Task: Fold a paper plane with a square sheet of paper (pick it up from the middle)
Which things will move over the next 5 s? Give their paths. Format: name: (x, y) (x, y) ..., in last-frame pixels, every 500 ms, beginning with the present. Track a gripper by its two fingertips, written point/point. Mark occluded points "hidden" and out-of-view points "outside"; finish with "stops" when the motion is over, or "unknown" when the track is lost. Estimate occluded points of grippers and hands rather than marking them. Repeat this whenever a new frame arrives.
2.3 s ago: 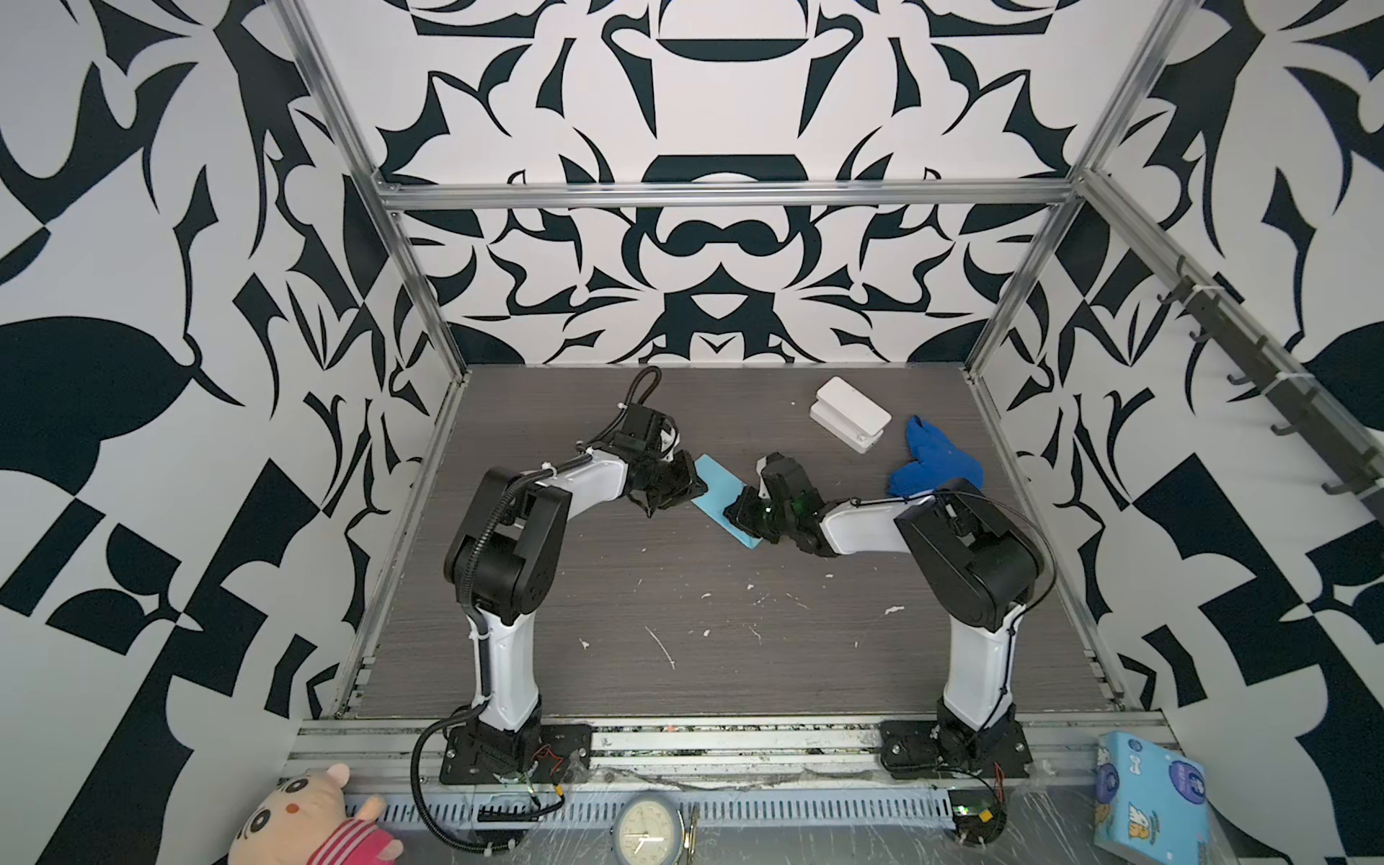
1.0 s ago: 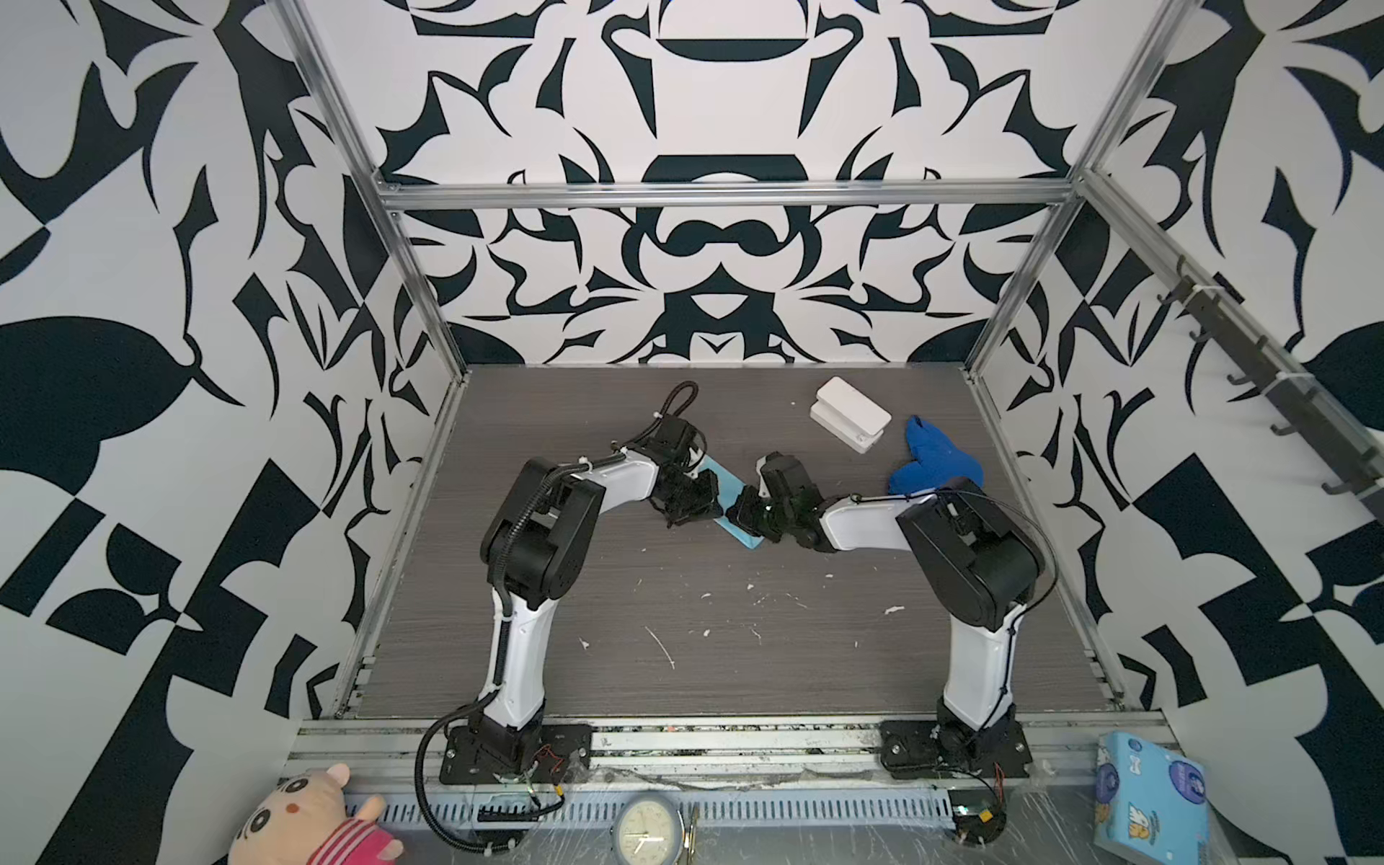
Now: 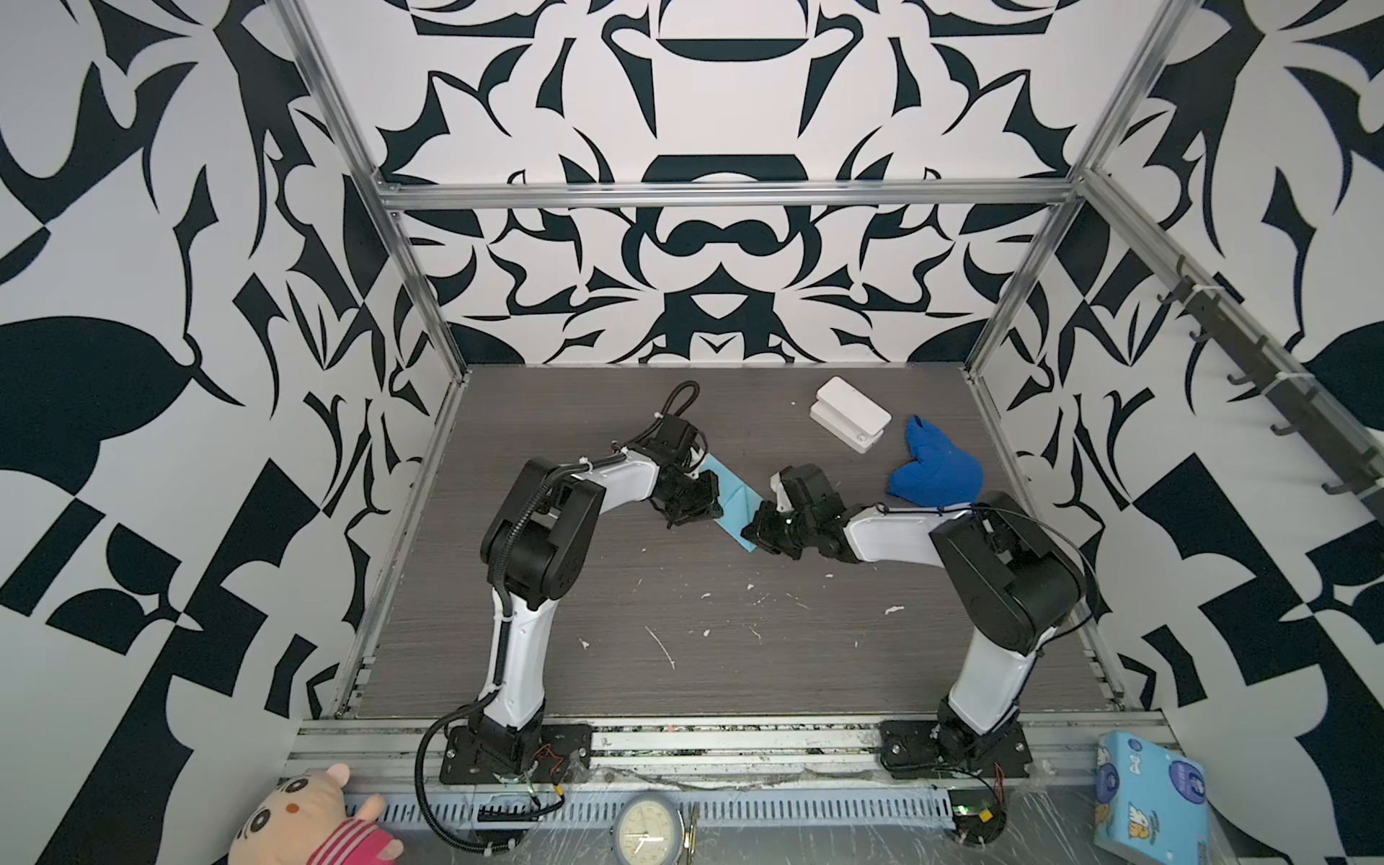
robot's left gripper: (721, 515)/(722, 515) (721, 515)/(722, 515) (721, 515)/(722, 515) (721, 515)/(722, 514) (723, 507)/(724, 507) (722, 498)/(724, 497) (747, 532)/(748, 532) stops
robot's right gripper: (743, 534)/(743, 534) (748, 540)/(748, 540) (753, 543)/(753, 543) (735, 510)/(735, 510) (741, 518)/(741, 518) (751, 517)/(751, 517) (752, 516)/(752, 516) (752, 516)/(752, 516) (749, 495)/(749, 495) (752, 521)/(752, 521) (768, 505)/(768, 505)

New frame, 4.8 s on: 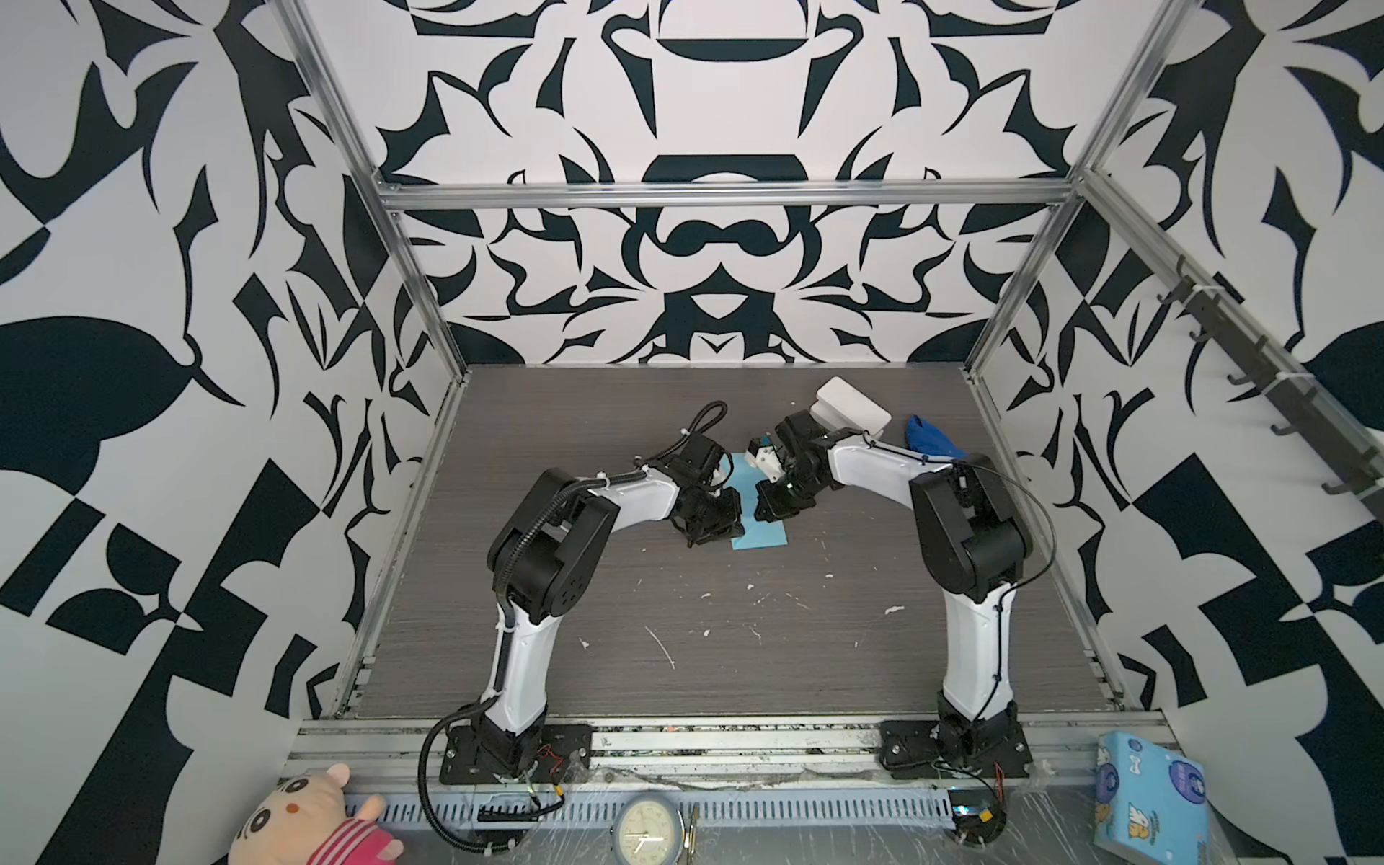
robot's right gripper: (758, 517)/(758, 517) (787, 488)/(787, 488) (747, 513)/(747, 513) (740, 520)/(740, 520) (740, 519)/(740, 519) (776, 502)/(776, 502) (736, 512)/(736, 512) stops

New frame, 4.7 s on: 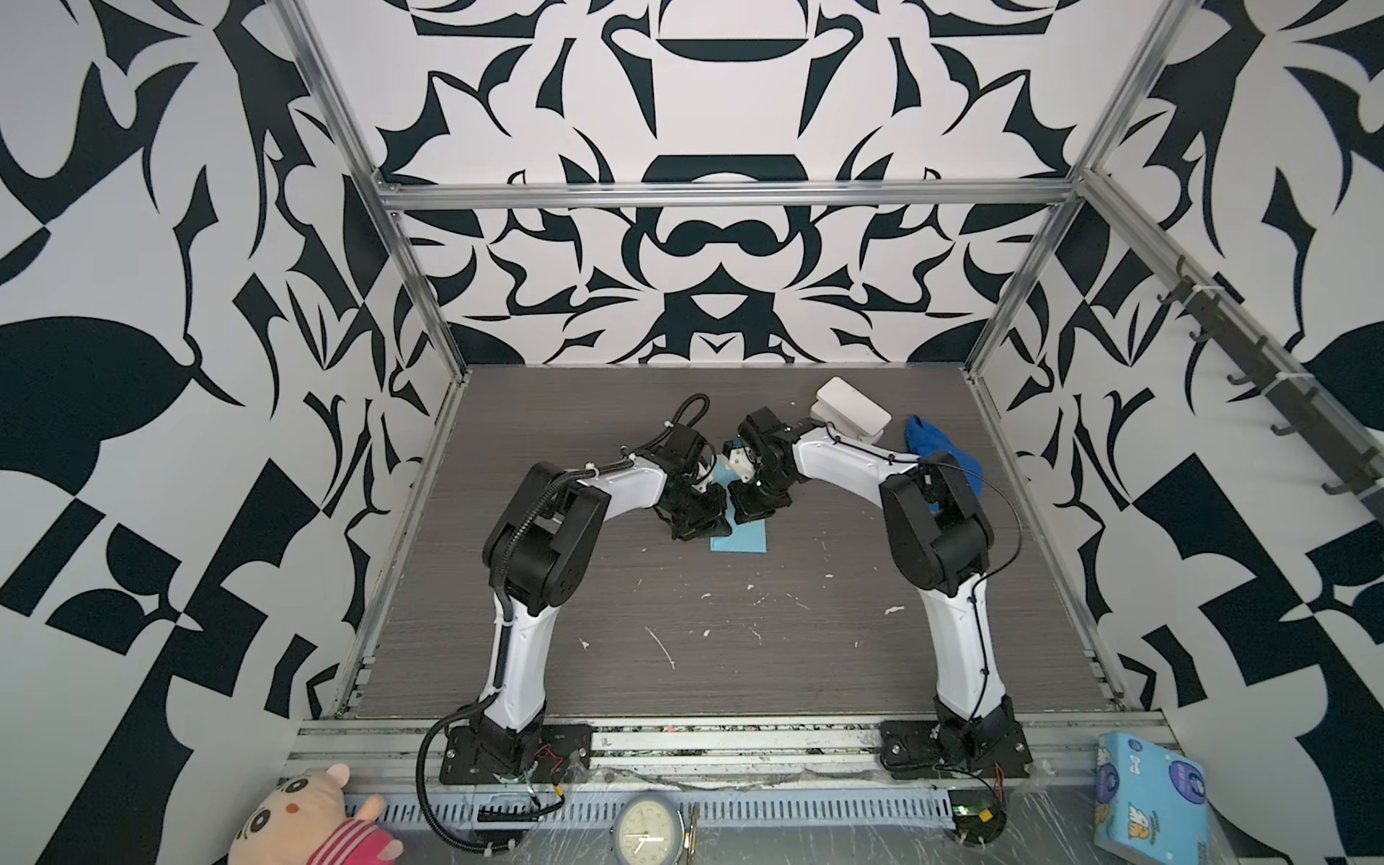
light blue paper sheet: (737, 504) (737, 503) (736, 502) (735, 501) (734, 500) (731, 499) (729, 497) (728, 469) (714, 432) (712, 433) (675, 445)
robot's left gripper: (731, 534)/(731, 533) (723, 540)/(723, 540) (713, 549)/(713, 549) (712, 514)/(718, 511) (713, 510)/(720, 507) (710, 512)/(715, 510) (708, 513)/(714, 510) (675, 484)/(698, 458) (700, 453)/(708, 436) (702, 442)/(704, 436) (684, 457)/(685, 456)
robot's right gripper: (738, 521)/(738, 521) (739, 521)/(739, 521) (738, 521)/(738, 521) (736, 500)/(741, 500) (751, 494)/(772, 503) (734, 502)/(748, 509) (728, 500)/(730, 501) (724, 447)/(724, 447) (717, 433)/(717, 433) (716, 436)/(716, 436) (742, 429)/(754, 438)

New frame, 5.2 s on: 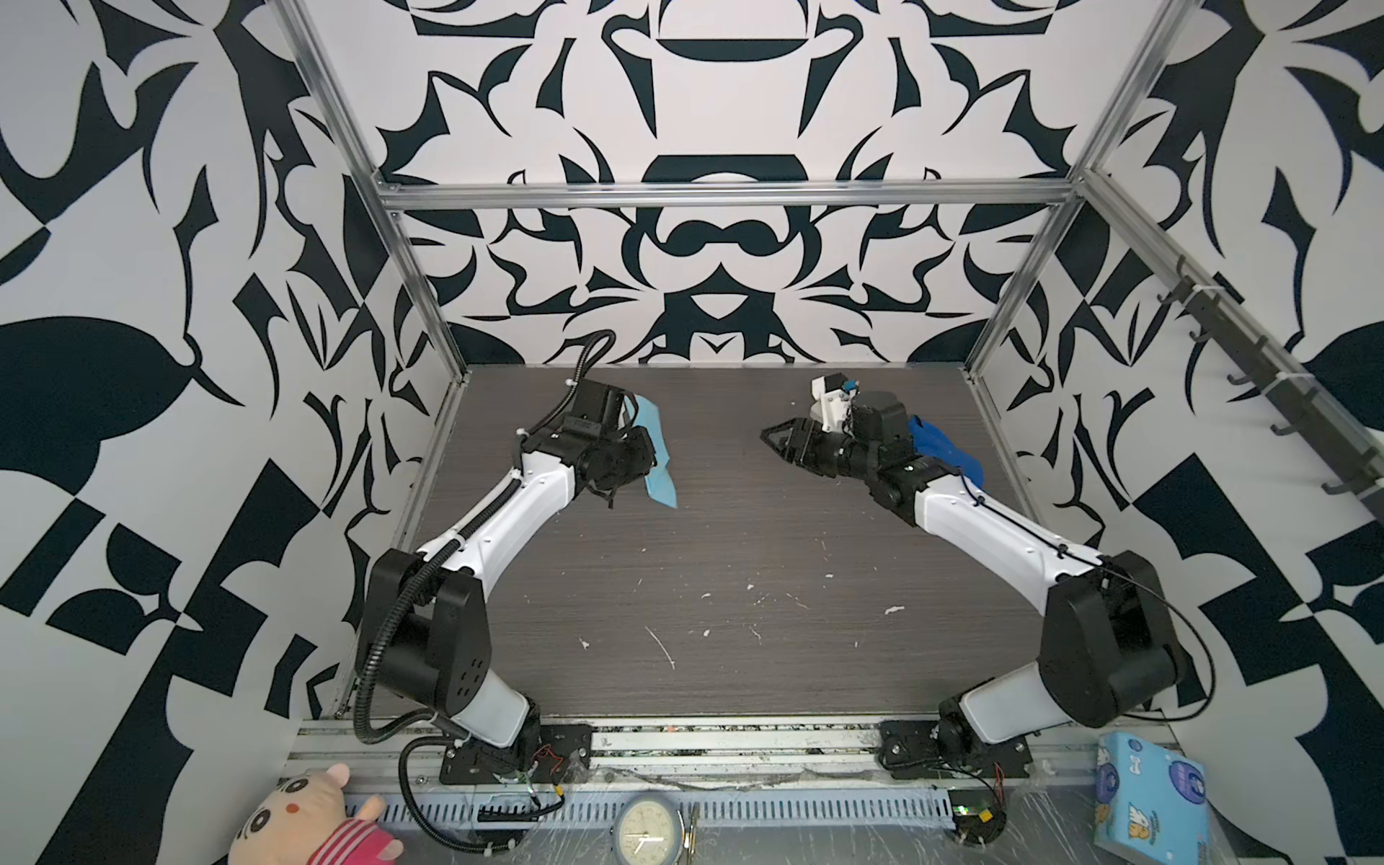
light blue paper sheet: (651, 452) (640, 488) (645, 494) (651, 493) (651, 493) (657, 494) (679, 499) (691, 503) (689, 506) stops
robot's left gripper: (652, 462)/(653, 462) (628, 499)/(632, 500) (655, 497)/(689, 495) (592, 527)/(620, 496) (619, 525)/(635, 504) (634, 501)/(636, 497) (679, 508)/(679, 507) (676, 513)/(677, 511) (675, 515)/(676, 513) (667, 521)/(676, 508) (663, 471)/(669, 463)
robot's right gripper: (761, 434)/(778, 442) (774, 452)/(792, 459) (764, 474)/(782, 479) (665, 518)/(678, 518) (661, 516)/(686, 506) (674, 533)/(694, 507) (698, 558)/(711, 526) (686, 564)/(694, 538) (682, 541)/(687, 529) (681, 534)/(681, 534) (680, 556)/(680, 556)

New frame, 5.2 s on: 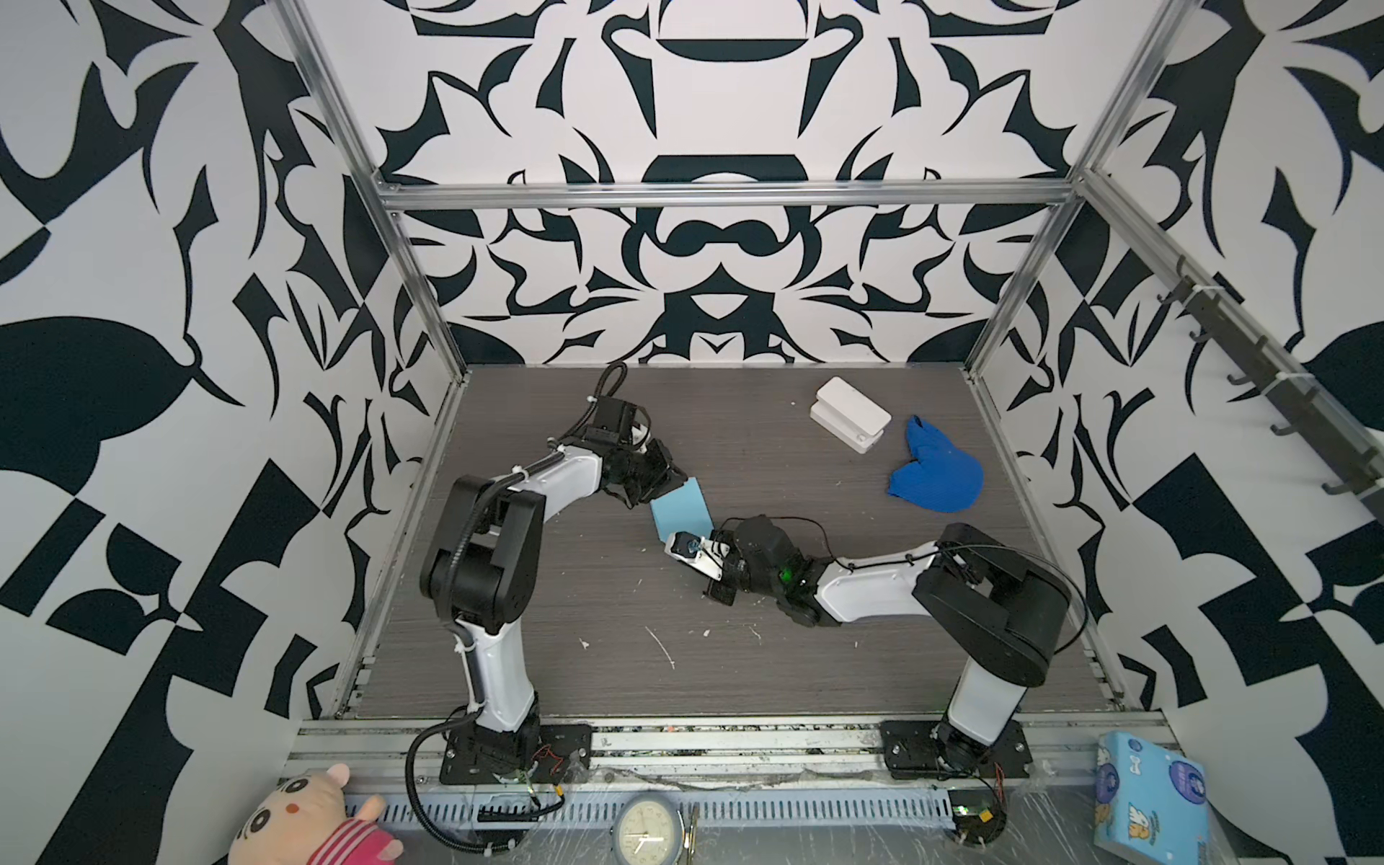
robot's left gripper: (682, 481)/(686, 477) (677, 507)/(680, 505) (679, 507)/(684, 505) (692, 493)/(696, 491) (694, 496)/(697, 495) (694, 496)/(696, 495) (694, 496)/(696, 495) (694, 497)/(697, 496) (694, 496)/(697, 495) (694, 496)/(697, 495) (654, 477)/(660, 473)
robot's right gripper: (681, 558)/(681, 558) (688, 550)/(688, 550) (694, 545)/(694, 545) (690, 552)/(690, 552) (698, 541)/(698, 541) (709, 526)/(709, 526) stops

